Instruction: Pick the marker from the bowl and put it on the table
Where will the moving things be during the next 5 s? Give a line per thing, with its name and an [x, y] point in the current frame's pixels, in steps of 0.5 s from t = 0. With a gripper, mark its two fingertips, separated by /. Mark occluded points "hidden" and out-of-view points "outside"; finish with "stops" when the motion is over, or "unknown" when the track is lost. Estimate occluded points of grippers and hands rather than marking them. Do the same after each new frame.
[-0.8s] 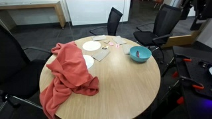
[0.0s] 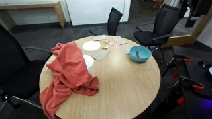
gripper: [179, 18]/[187, 26] [168, 9]/[166, 13] [158, 13]/[150, 14] [153, 26]/[142, 26] [156, 36]/[145, 37] [157, 38]/[145, 39] [155, 40]/[144, 41] [152, 46]/[141, 47] [152, 47]/[141, 49] [149, 49]/[139, 50] [148, 51]/[137, 53]

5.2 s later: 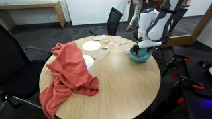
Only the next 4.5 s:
red marker: [138, 54] [138, 54] [140, 54] [139, 52] [138, 49] [135, 49] [130, 48] [125, 48] [121, 53] [118, 57]
gripper: [147, 52]/[137, 53] [144, 54]/[138, 55] [141, 54]/[139, 54] [141, 50]/[139, 50] [140, 45]/[138, 46] [132, 44]/[130, 45] [126, 44]/[125, 45] [122, 45]/[121, 45] [119, 50]/[118, 51] [119, 49]/[114, 51]

